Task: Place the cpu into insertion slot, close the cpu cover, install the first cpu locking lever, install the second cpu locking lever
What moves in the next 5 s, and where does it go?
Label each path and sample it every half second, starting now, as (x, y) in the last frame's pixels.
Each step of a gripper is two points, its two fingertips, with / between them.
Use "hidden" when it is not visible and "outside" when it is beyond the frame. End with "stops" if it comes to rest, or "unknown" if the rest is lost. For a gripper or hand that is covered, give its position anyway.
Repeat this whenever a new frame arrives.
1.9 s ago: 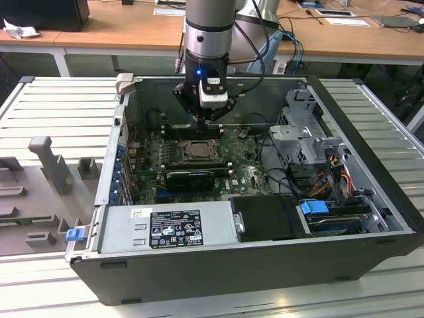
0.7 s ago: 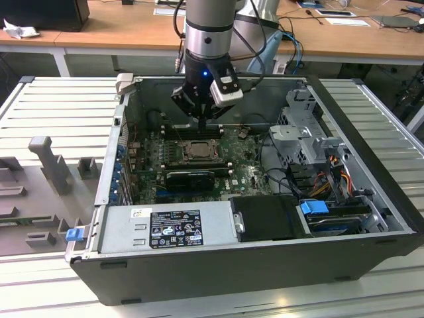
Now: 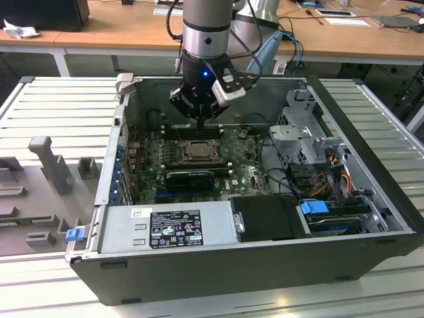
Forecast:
gripper: (200, 132)/(200, 132) (192, 132)/(192, 132) (184, 133)/(184, 133) (180, 133)/(179, 133) (174, 133)/(174, 133) (169, 132)/(169, 132) (166, 129)/(166, 129) (167, 125)/(167, 125) (168, 125)/(167, 125) (170, 125)/(170, 125) (173, 125)/(173, 125)

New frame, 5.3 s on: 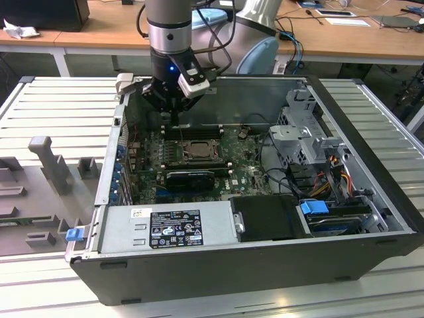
first metal CPU locking lever: (182, 134) (183, 134) (185, 134) (193, 135) (196, 135) stops
gripper: (175, 125)/(175, 125) (178, 125)/(178, 125) (182, 125)/(182, 125) (186, 125)/(186, 125) (189, 125)/(188, 125) (189, 124)/(188, 124) (190, 126)/(190, 127) (193, 128)/(193, 128) (196, 128)/(196, 128) (197, 130)/(197, 130) (200, 130)/(199, 130)

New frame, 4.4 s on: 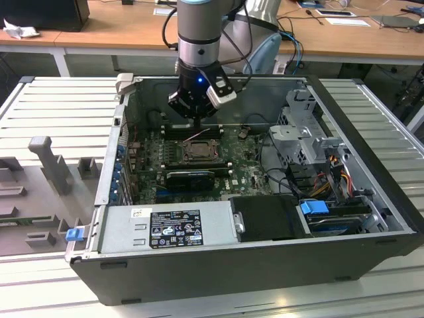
gripper: (197, 130)/(197, 130) (199, 130)/(199, 130) (201, 131)/(201, 131) (201, 132)/(201, 132) (203, 133)/(203, 133) (204, 136)/(203, 136) (204, 137)/(204, 137) stops

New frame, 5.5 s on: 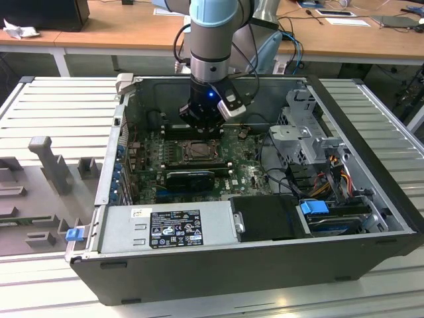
gripper: (205, 140)/(205, 140) (205, 139)/(205, 139) (206, 135)/(205, 135) (206, 135)/(206, 135) (206, 136)/(206, 136) (206, 136)/(206, 136) (206, 137)/(206, 137) (206, 137)/(206, 137) (207, 132)/(207, 132) (207, 131)/(207, 131) (208, 135)/(208, 135)

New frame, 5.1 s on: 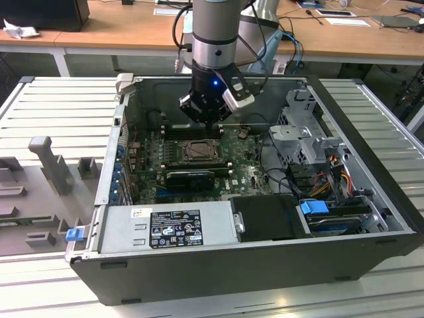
gripper: (208, 135)/(208, 135) (208, 136)/(208, 136) (208, 137)/(208, 137) (209, 138)/(208, 139) (209, 141)/(209, 141) (209, 144)/(209, 144) stops

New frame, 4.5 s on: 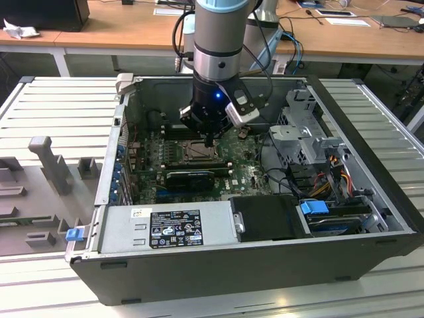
gripper: (209, 146)/(209, 146) (209, 146)/(209, 146) (209, 151)/(209, 151) (209, 152)/(209, 152) (208, 153)/(208, 153) (202, 154)/(201, 154) (197, 155)/(197, 155) (192, 158)/(191, 158) (189, 160)/(189, 160) stops

